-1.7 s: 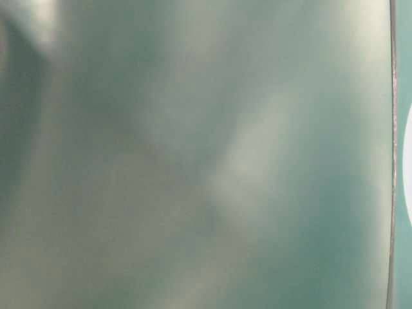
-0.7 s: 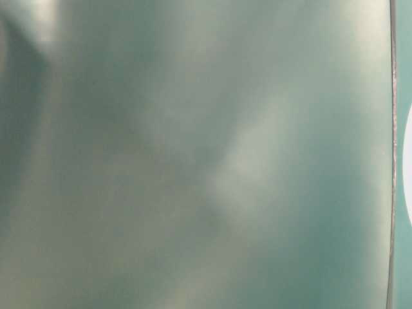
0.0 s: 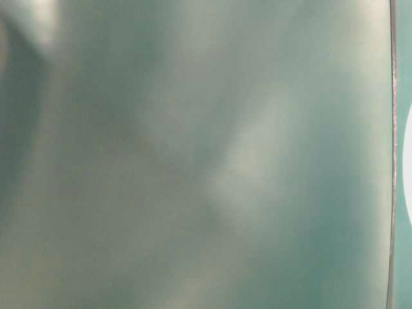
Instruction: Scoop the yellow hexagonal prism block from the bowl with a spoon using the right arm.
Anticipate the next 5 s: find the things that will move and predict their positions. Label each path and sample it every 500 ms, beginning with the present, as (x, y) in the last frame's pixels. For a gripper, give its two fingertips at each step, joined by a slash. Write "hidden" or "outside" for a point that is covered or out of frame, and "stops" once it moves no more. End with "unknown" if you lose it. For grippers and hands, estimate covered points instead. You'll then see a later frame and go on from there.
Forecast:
red spoon: hidden hidden hidden hidden hidden hidden hidden hidden hidden (353, 46) (376, 65)
robot's right gripper: outside outside outside outside outside outside outside outside outside outside/(314, 11) (360, 60)/(356, 68)

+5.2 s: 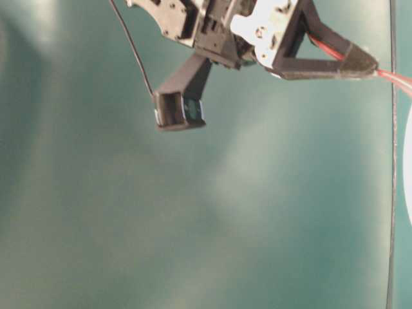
red spoon: (389, 76) (389, 68) hidden hidden hidden (399, 126) hidden (395, 161) (385, 126) (398, 67) hidden
robot's right gripper: (372, 69)/(368, 75) (392, 67)/(386, 72) outside outside outside outside/(408, 151) outside/(404, 158) (380, 157)/(373, 154) (360, 107)/(355, 110) (387, 63)/(381, 73) (390, 73)/(381, 77)

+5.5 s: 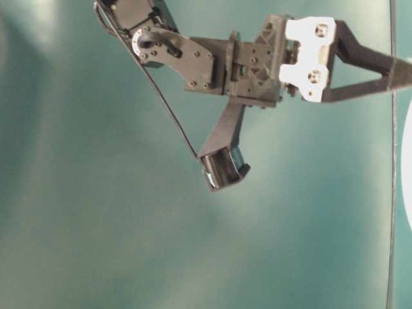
red spoon: hidden (398, 111) hidden (390, 178) (383, 126) (396, 98) (406, 76) (398, 76) (395, 79) (394, 99) (394, 132)
robot's right gripper: outside/(411, 81) outside outside/(406, 146) (366, 172)/(358, 166) (357, 120)/(353, 116) (374, 70)/(368, 68) (406, 73)/(396, 73) outside outside outside outside

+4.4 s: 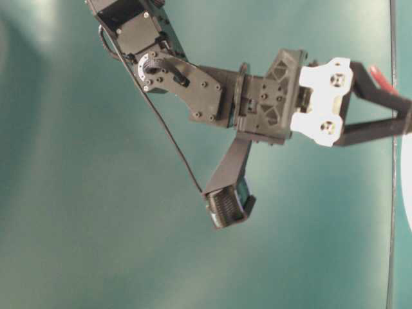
red spoon: (395, 93) (393, 123) (400, 166) (393, 127) (386, 83) (392, 79) (401, 89) (398, 98) (392, 115) (392, 151) (399, 183)
white bowl: (407, 164) (405, 157) (406, 161) (407, 165) (408, 167) (408, 167) (408, 167) (408, 167) (406, 160) (402, 156) (398, 158)
robot's right gripper: outside outside (396, 181)/(387, 172) (347, 150)/(342, 145) (367, 59)/(358, 64) (385, 78)/(373, 80) (411, 91)/(396, 92) outside/(407, 110) outside outside/(402, 173) (406, 200)/(393, 191)

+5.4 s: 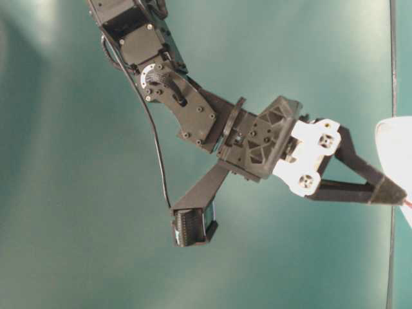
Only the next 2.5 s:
red spoon: (407, 203) (399, 219) (376, 191) (353, 163) (337, 137) (333, 118)
yellow hexagonal block: hidden (408, 273) (380, 240) (351, 207) (331, 177) (328, 158)
white bowl: (396, 162) (407, 162) stops
robot's right gripper: (400, 210)/(387, 201) (391, 217)/(379, 206) (389, 207)/(378, 197) (370, 159)/(360, 155) (323, 91)/(318, 94) (322, 85)/(317, 89)

